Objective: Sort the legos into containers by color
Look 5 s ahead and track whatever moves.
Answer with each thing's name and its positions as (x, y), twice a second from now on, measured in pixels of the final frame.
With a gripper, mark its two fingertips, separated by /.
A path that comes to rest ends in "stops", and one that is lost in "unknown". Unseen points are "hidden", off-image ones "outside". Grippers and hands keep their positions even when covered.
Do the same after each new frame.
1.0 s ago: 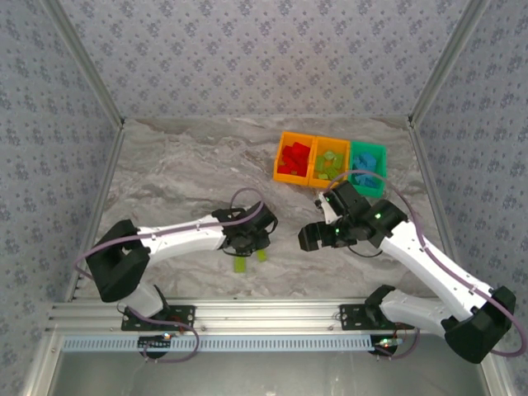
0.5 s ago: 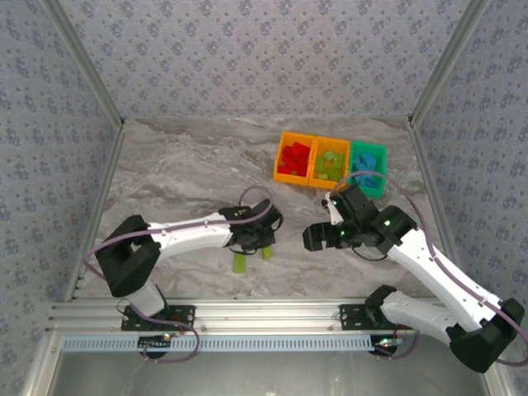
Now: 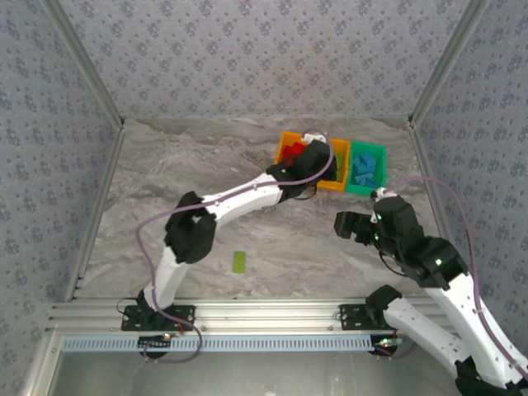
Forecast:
wide lime green lego brick: (239, 262) (239, 262) (239, 262) (239, 262) hidden hidden hidden (334, 164) (332, 168) stops
robot's left gripper: (329, 163)/(331, 162) (322, 150)/(334, 151) (223, 168)/(244, 173) (181, 210)/(208, 225) (169, 215)/(197, 234) (197, 227)/(218, 250) (246, 206)/(264, 228) (246, 194)/(268, 213) (171, 194)/(202, 198) (153, 199)/(182, 199) (150, 194)/(178, 191)
robot's right gripper: (340, 218)/(369, 222) (345, 221)/(375, 226) (287, 238)/(314, 239) (229, 258)/(255, 254) (239, 264)/(249, 261) (260, 233)/(268, 232) (310, 177)/(317, 179) (325, 155)/(336, 159) (354, 171)/(377, 178) (364, 199)/(393, 205) (361, 185)/(390, 190)

